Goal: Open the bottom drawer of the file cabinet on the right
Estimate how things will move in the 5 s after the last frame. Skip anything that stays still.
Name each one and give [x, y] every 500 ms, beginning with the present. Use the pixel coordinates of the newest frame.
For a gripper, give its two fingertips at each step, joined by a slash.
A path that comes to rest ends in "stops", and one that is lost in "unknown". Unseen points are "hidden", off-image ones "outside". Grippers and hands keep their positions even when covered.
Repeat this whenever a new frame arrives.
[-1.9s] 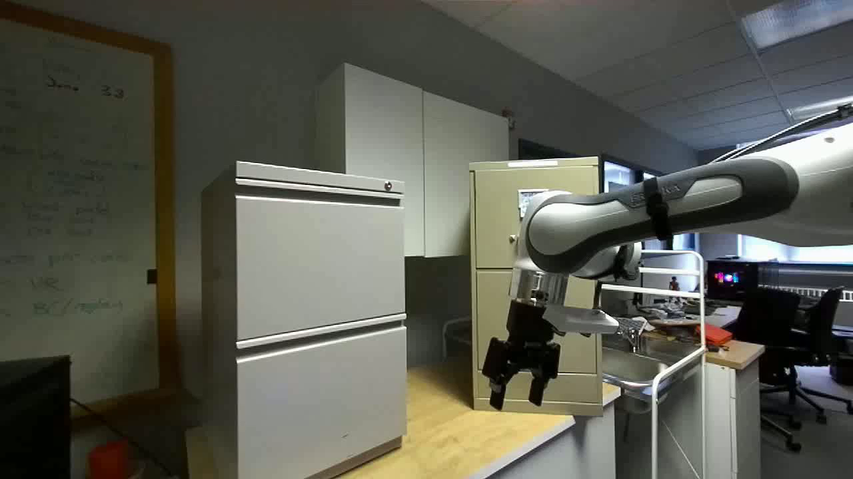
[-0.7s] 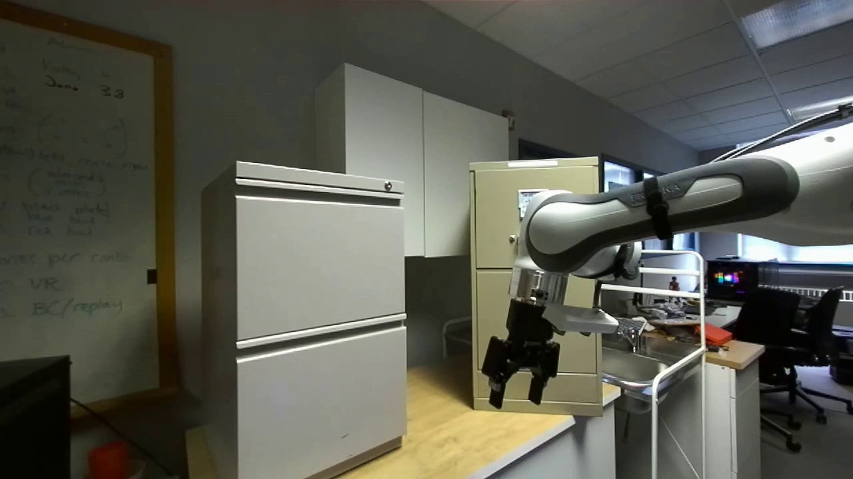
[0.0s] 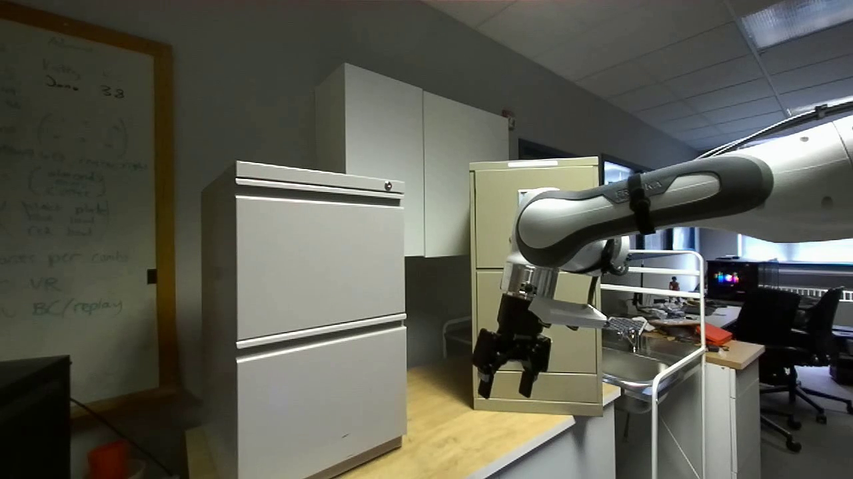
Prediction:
gripper: [523, 394]/[486, 395] [504, 350]/[468, 335] [518, 326]/[489, 301] [529, 327]/[506, 300] [533, 339]/[513, 311] [535, 344]/[517, 317] [542, 358]/[525, 331] [546, 362]/[530, 335] [548, 361]/[532, 335] [546, 362]/[529, 336] [537, 361]/[522, 342]

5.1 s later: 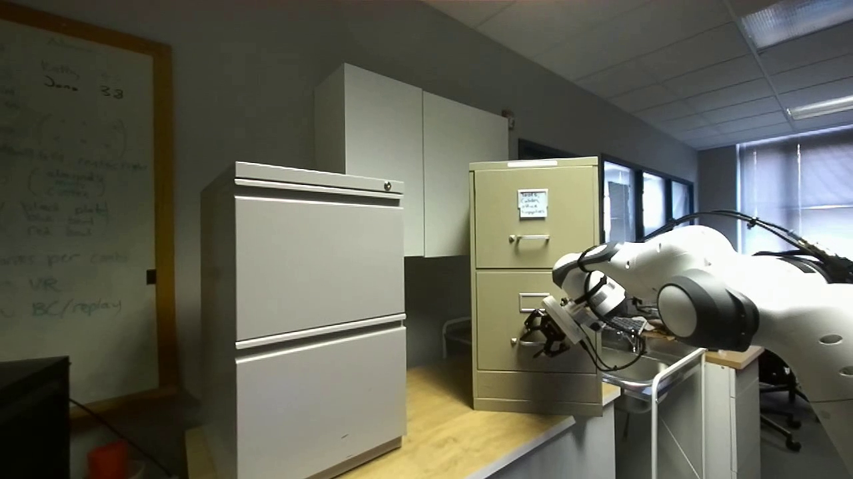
beige file cabinet drawer: [536, 322] [536, 322] [536, 322] [536, 322] [536, 322] [536, 322] [536, 325] [538, 330] [541, 336] [543, 343] [545, 349]
gripper: [534, 358]/[522, 341] [530, 352]/[522, 342] [528, 351]/[523, 342] [531, 352]/[529, 347] [530, 350]/[528, 347] [529, 350]/[527, 347] [529, 352]/[527, 349] [531, 360]/[529, 356] [535, 369]/[532, 366] [538, 378]/[534, 374] [541, 386]/[537, 383]

